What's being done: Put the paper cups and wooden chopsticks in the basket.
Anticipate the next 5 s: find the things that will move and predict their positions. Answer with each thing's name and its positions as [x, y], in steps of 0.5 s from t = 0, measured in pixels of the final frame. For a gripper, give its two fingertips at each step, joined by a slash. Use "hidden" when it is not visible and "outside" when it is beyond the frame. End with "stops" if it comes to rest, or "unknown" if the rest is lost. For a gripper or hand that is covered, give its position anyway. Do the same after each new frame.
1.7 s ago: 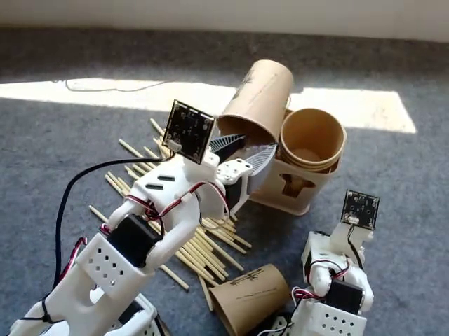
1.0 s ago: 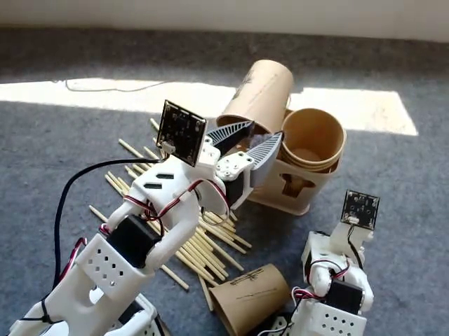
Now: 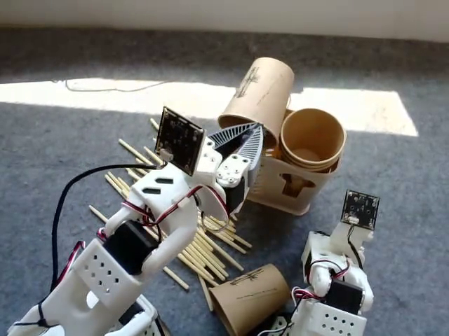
brown paper cup: [257, 103] [257, 103] [257, 103] [257, 103] [257, 103] [257, 103] [257, 103] [256, 105] [262, 110] [287, 120] [298, 131]
left gripper: [257, 124]/[262, 125] [239, 121]/[252, 129] [220, 118]/[243, 134] [216, 120]/[237, 134] [217, 124]/[233, 134] [206, 125]/[226, 135] [209, 111]/[234, 127] [220, 104]/[231, 119] [223, 108]/[226, 119] [246, 109]/[250, 118] [263, 117]/[268, 123]

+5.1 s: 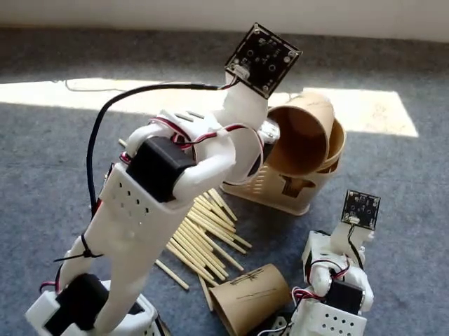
brown paper cup: [300, 134] [306, 140] [314, 137] stops
left gripper: [265, 119]/[271, 124] [276, 127]/[282, 132] [291, 95]/[310, 107] [302, 87]/[323, 100] [302, 102]/[323, 114] [270, 132]/[292, 146] [235, 170]/[253, 184] [213, 212]/[227, 231] [198, 240]/[207, 262] [194, 259]/[199, 281] [204, 268]/[208, 290]

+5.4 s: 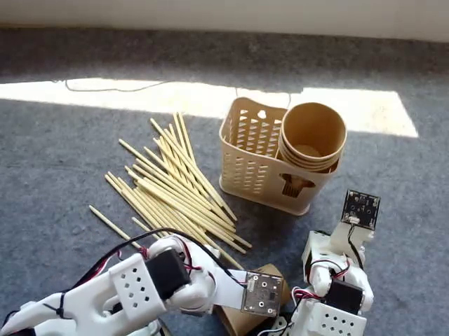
brown paper cup: [250, 299] [251, 298] [260, 292] [248, 265] [248, 261] [261, 244] [286, 213] [300, 165] [311, 142] [315, 138] [320, 138]
left gripper: [212, 274]/[215, 297] [223, 277]/[224, 300] [230, 279]/[232, 287] [213, 255]/[216, 262] [210, 248]/[212, 254] [222, 242]/[225, 249] [239, 209]/[243, 215] [251, 170]/[255, 176] [267, 149]/[272, 154] [275, 145]/[285, 154] [283, 128]/[302, 141]

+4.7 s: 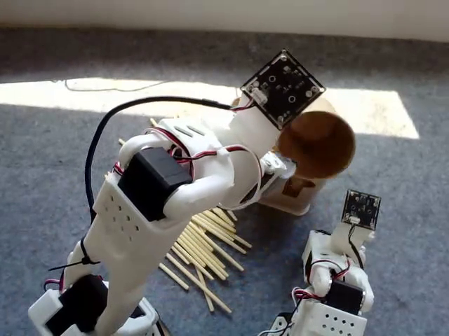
brown paper cup: hidden [313, 136] [313, 136] [313, 136] [313, 137] [312, 140] [310, 148] [310, 149] [311, 143] stops
brown paper cup: [315, 138] [323, 138] [324, 137] [321, 134] [314, 133] [312, 138] [311, 146] [311, 147] [312, 140] stops
left gripper: [275, 145]/[288, 156] [289, 116]/[312, 130] [293, 88]/[327, 110] [304, 83]/[333, 98] [301, 89]/[326, 101] [288, 123]/[306, 133] [289, 132]/[306, 142] [287, 131]/[307, 142] [261, 141]/[283, 156] [205, 146]/[227, 156] [137, 154]/[158, 157]

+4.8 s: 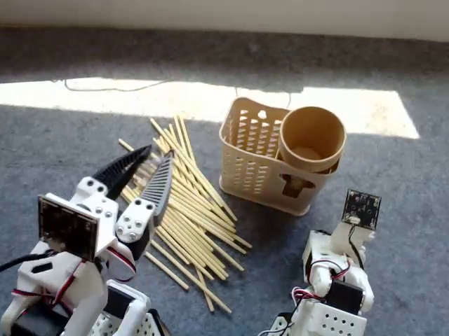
wooden chopstick: [167, 223] [167, 223] [167, 223] [167, 223] [167, 223] [167, 223] [167, 223] [167, 223] [167, 223] [156, 233] [150, 222]
left gripper: [152, 146]/[173, 150] [116, 166]/[134, 166] [108, 174]/[126, 173] [108, 173]/[126, 172] [111, 177]/[129, 176] [115, 184]/[135, 184] [120, 190]/[141, 190] [125, 190]/[147, 189] [131, 190]/[153, 187] [137, 189]/[148, 187] [137, 174]/[144, 172]

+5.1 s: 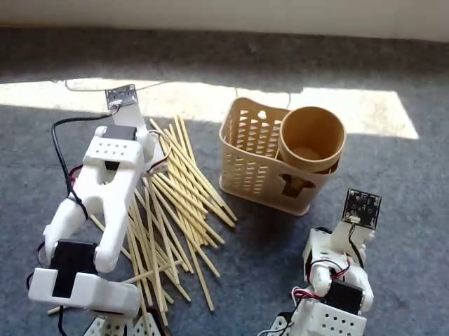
wooden chopstick: [149, 218] [152, 164] [156, 109] [177, 67] [197, 61] [217, 55] [236, 88] [236, 130] [240, 150] stops
left gripper: [136, 170]/[143, 169] [132, 109]/[140, 108] [129, 48]/[136, 46] [145, 0]/[154, 0] [164, 0]/[174, 0] [184, 0]/[194, 0] [219, 13]/[236, 14] [226, 22]/[247, 24] [188, 40]/[209, 41] [113, 99]/[135, 98] [102, 137]/[124, 134]

